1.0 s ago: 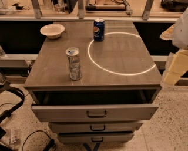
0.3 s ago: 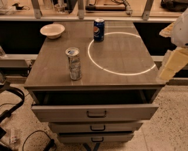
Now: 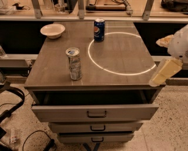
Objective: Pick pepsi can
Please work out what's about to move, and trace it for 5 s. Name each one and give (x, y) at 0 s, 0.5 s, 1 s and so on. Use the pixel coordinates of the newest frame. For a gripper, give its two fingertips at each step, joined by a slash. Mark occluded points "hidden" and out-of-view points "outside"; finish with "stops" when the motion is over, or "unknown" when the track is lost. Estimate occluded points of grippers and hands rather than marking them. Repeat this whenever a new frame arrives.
blue pepsi can: (99, 30) (99, 30) (99, 30) (99, 30) (99, 30) (99, 30) (99, 30) (98, 30) (96, 31) (95, 31) (93, 32)
robot gripper with yellow fingers: (152, 84)/(157, 42) (138, 68)/(152, 33) (132, 56)/(153, 25) (130, 46)/(155, 17) (120, 39)/(145, 15) (107, 34)/(128, 17) (97, 34)/(116, 19) (91, 34)/(107, 22) (90, 31)/(97, 25) (89, 32)/(95, 26) (88, 32)/(94, 26)

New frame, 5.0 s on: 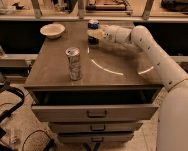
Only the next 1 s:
blue pepsi can: (93, 32) (100, 22) (108, 10)
robot gripper with yellow fingers: (88, 32)/(94, 26) (94, 24)/(100, 17) (101, 11)/(108, 4)

